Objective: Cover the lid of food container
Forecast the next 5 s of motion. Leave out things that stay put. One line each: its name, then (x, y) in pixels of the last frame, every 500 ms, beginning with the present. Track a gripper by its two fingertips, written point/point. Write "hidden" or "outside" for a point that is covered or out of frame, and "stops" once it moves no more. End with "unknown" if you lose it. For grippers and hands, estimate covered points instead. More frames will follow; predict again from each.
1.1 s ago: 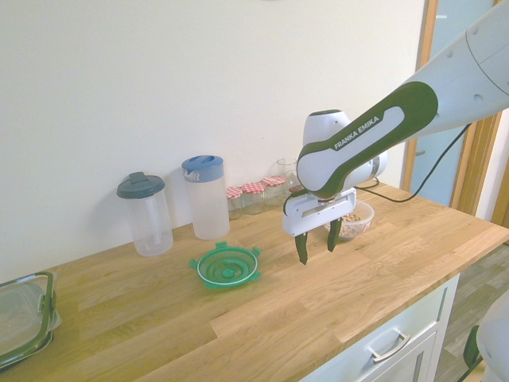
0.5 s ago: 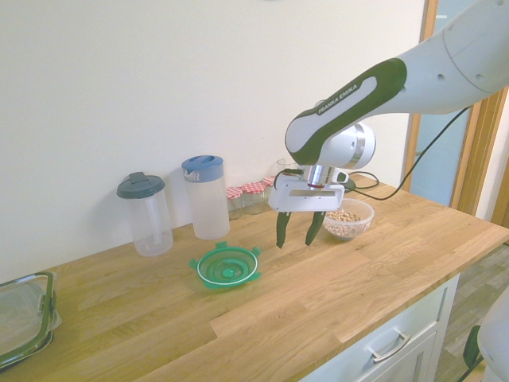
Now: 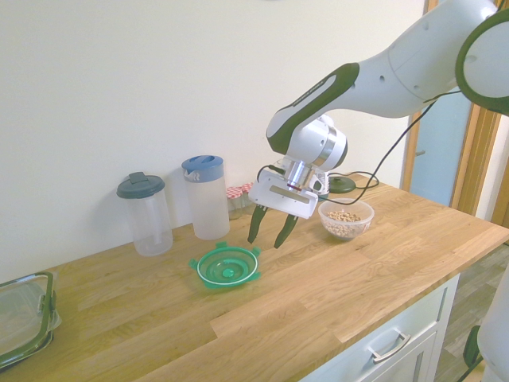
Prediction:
green round lid: (227, 267) (227, 267) (227, 267) (227, 267) (227, 267) (243, 251) (270, 225) (296, 199) (324, 182) (352, 166) (379, 150)
robot gripper: (250, 243)/(276, 247) (234, 250)/(260, 256) (223, 249)/(254, 258) (229, 252)/(255, 259) (237, 258)/(253, 261) (256, 243)/(266, 242) (281, 213)/(290, 210) (306, 183)/(313, 178) (325, 168)/(330, 163) (343, 154)/(347, 149) (362, 140)/(363, 135)

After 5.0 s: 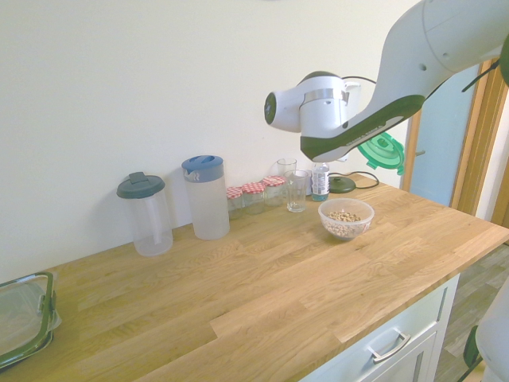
green round lid: (379, 150) (367, 170) (362, 177) (358, 184) (355, 188) (355, 188) (352, 192) (349, 198) (345, 206) (342, 213) (342, 213)
robot gripper: (362, 140)/(363, 135) (347, 163)/(349, 158) (342, 171)/(344, 166) (338, 179)/(340, 174) (336, 183)/(337, 178) (335, 183)/(336, 179) (332, 188)/(334, 183) (330, 201)/(332, 188) (326, 218)/(332, 190) (311, 220)/(324, 191) (296, 215)/(316, 190)

